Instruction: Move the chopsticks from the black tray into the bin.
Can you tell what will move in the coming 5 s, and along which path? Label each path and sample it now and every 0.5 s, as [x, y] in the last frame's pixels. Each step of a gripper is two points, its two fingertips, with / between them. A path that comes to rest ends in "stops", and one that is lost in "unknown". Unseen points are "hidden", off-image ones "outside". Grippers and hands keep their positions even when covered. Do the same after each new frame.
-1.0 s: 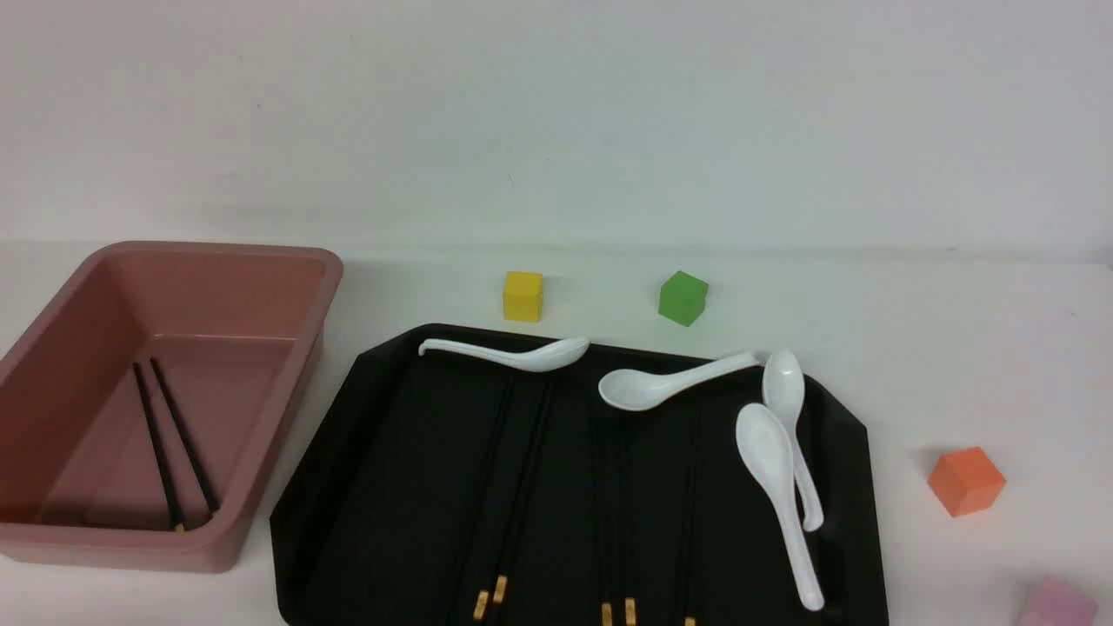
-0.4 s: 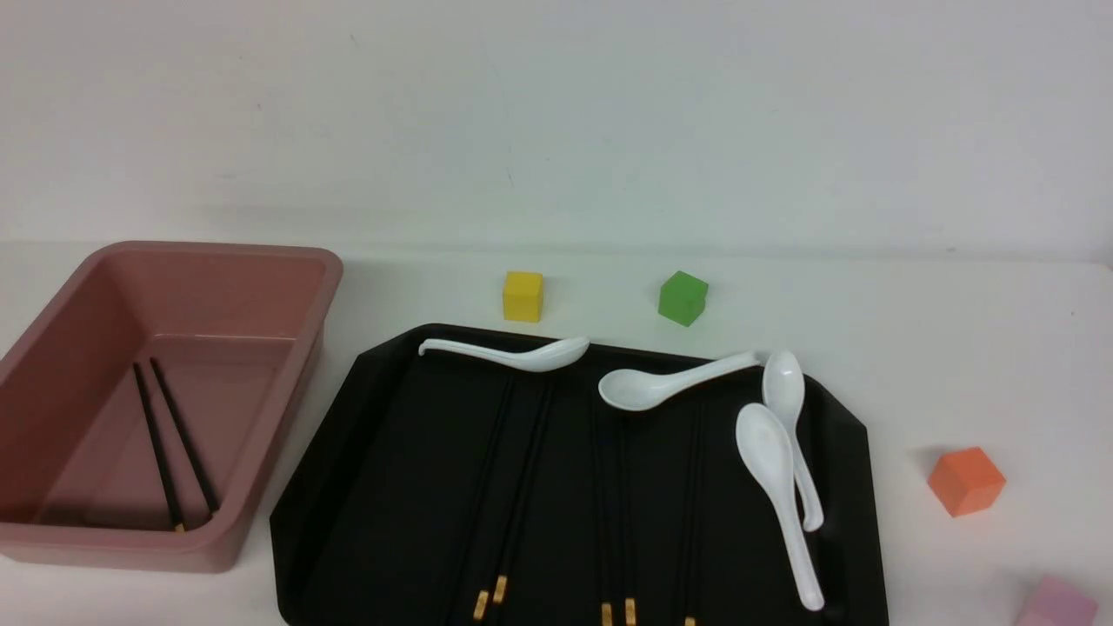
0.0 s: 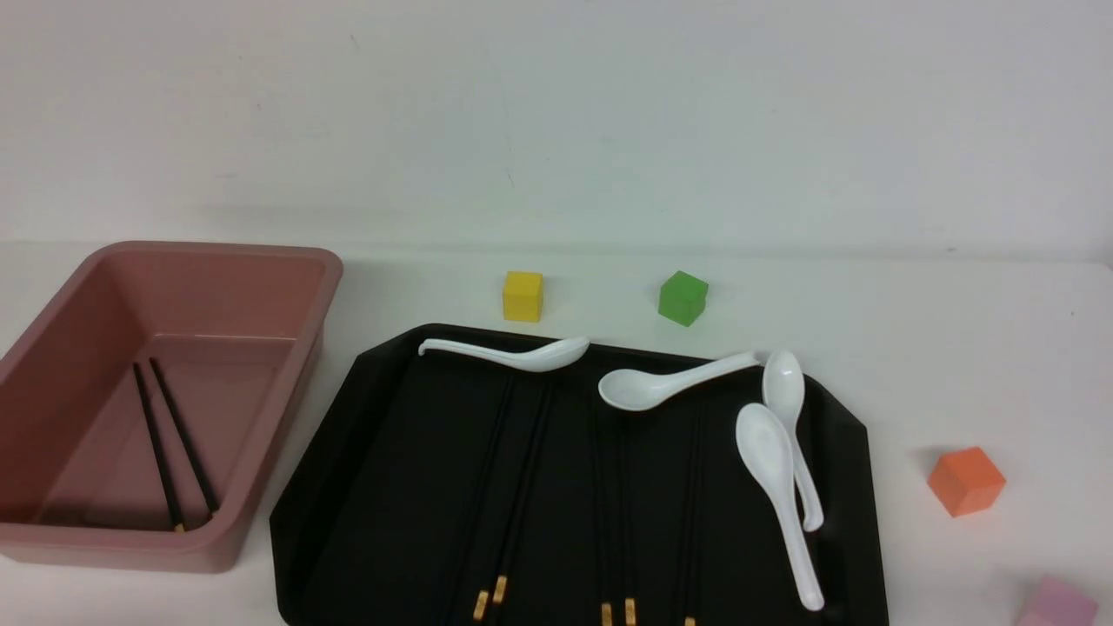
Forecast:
black chopstick: [482, 501] [482, 501] [482, 501] [482, 501] [482, 501] [482, 501] [482, 501] [465, 473] [341, 358] [139, 361] [217, 432]
black chopstick: [476, 501] [476, 501] [476, 501] [476, 501] [476, 501] [476, 501] [476, 501] [459, 473] [335, 357] [121, 364] [147, 443]
robot's left gripper: outside outside [100, 470]/[100, 470] [299, 619]/[299, 619] [400, 584]/[425, 583] [445, 507]/[486, 512] [455, 518]/[493, 523] [466, 516]/[478, 518] [293, 340]/[308, 339] [122, 358]/[135, 349] [111, 379]/[155, 354]

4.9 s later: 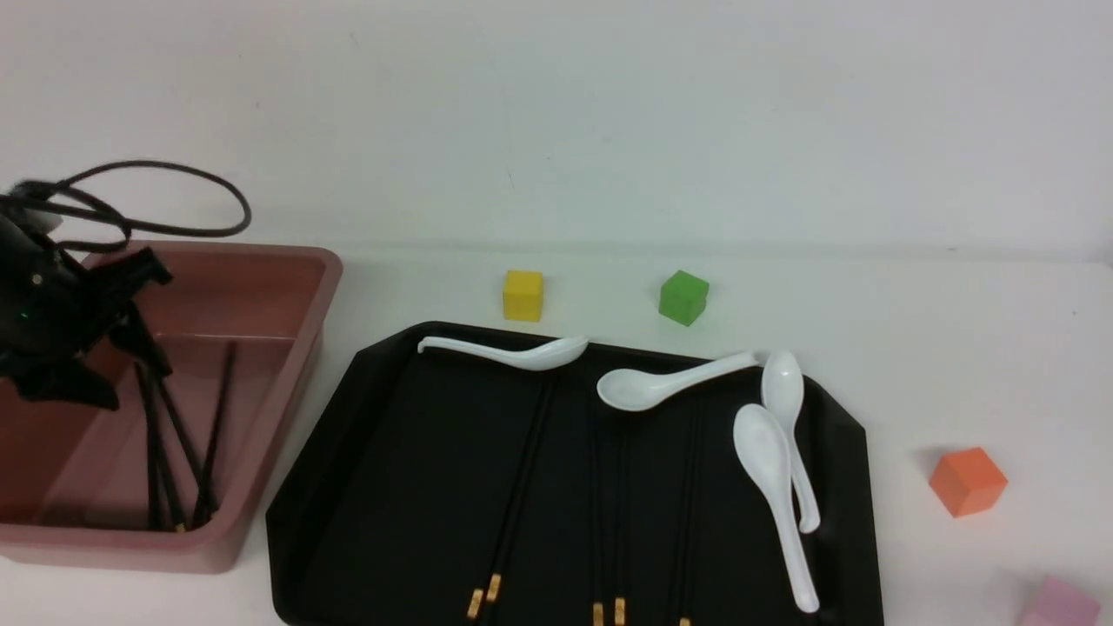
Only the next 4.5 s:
robot's left gripper: [119, 393]/[167, 362] [80, 368]/[80, 368] [178, 474]/[178, 474] [146, 503]/[146, 503] [15, 490]/[15, 490] outside outside outside stops

